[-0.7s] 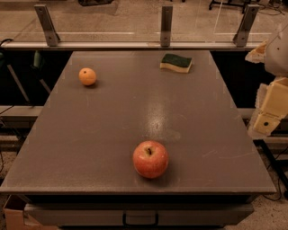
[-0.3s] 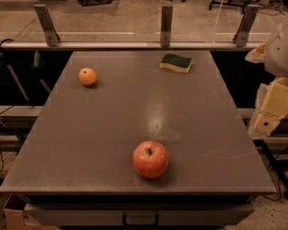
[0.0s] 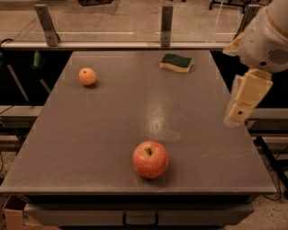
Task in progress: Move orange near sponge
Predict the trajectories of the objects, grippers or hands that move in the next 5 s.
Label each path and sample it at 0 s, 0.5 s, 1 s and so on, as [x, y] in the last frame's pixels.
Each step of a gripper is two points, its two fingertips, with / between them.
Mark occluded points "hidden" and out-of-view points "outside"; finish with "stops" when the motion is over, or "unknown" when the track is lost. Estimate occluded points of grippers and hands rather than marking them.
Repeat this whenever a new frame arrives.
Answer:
small orange: [88, 77] [88, 77] [88, 77] [88, 77] [88, 77] [88, 77] [88, 77] [89, 76] [94, 74] [119, 69] [149, 67]
robot gripper with yellow fingers: [231, 124]/[229, 118] [178, 104]/[176, 98] [144, 94]/[144, 87] [121, 88]/[122, 80] [98, 82]/[100, 73] [79, 85]/[83, 73] [73, 91]/[79, 76] [80, 87]/[85, 73] [90, 80]/[95, 71] [115, 76]/[119, 66] [144, 74]/[148, 64]

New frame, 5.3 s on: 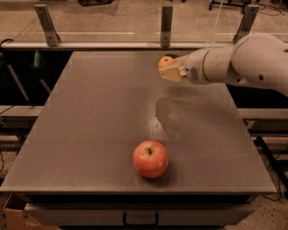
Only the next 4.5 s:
small orange: [167, 65] [165, 65] [171, 62] [178, 62] [184, 65] [186, 67] [184, 69] stops
robot gripper with yellow fingers: [162, 73]/[165, 62] [160, 72]/[164, 62] [166, 68]/[170, 59] [173, 69]/[177, 59] [178, 71]/[182, 62] [180, 73]/[184, 64] [178, 75]/[182, 66] [175, 77]/[179, 64] [181, 69]/[184, 63] [201, 57]/[202, 54]

